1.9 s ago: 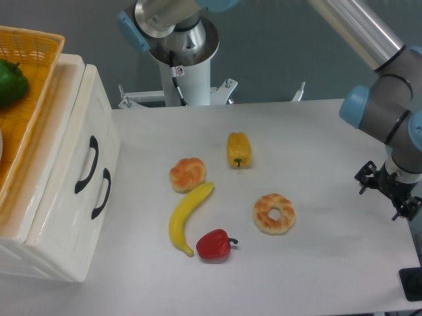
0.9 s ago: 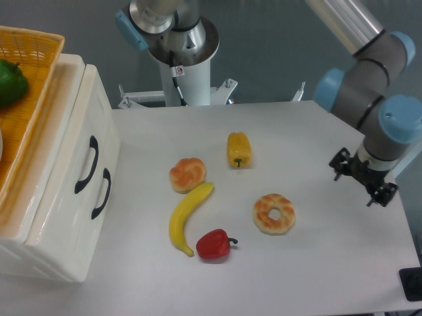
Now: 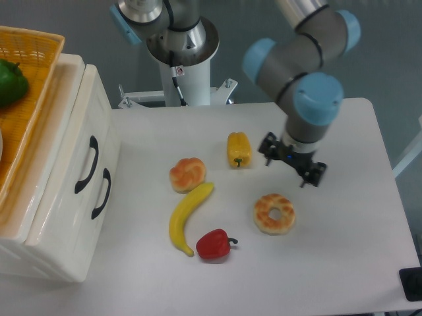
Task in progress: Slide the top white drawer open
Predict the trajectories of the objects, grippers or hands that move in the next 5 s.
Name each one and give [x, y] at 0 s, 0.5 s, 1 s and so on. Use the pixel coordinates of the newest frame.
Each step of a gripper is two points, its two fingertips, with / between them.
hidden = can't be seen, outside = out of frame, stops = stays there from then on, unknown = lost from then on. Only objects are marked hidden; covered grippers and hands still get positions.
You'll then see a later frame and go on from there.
gripper: [303, 183]/[271, 164] [232, 178]/[196, 161] [194, 181]/[157, 168] [171, 177]/[133, 163] [155, 173]/[117, 159] [141, 171]/[102, 156] [132, 173]/[93, 157] [126, 177]/[88, 162] [124, 178]/[86, 163] [126, 180]/[89, 165] [139, 185]/[100, 171]

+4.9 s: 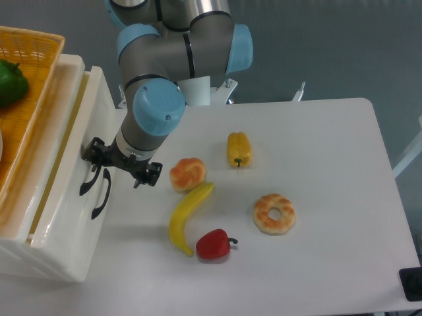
top white drawer: [36, 159] [39, 161] [42, 163] [49, 164] [57, 165] [67, 167] [80, 169] [93, 170] [97, 171] [102, 172] [105, 173]
gripper: [134, 184]/[96, 170] [139, 185]/[101, 171] [143, 188]/[104, 173] [149, 189]/[111, 175] [160, 189]/[121, 176] [169, 193]/[130, 180] [186, 193]/[147, 182] [200, 193]/[160, 182] [208, 197]/[169, 187] stops

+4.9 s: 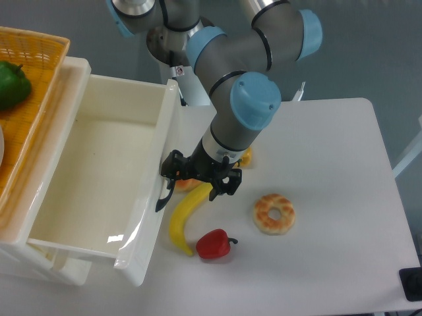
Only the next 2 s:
gripper: [209, 197]/[171, 186] [211, 197]/[172, 186] [226, 201]/[187, 189] [277, 208]/[239, 195] [305, 218]/[275, 193]

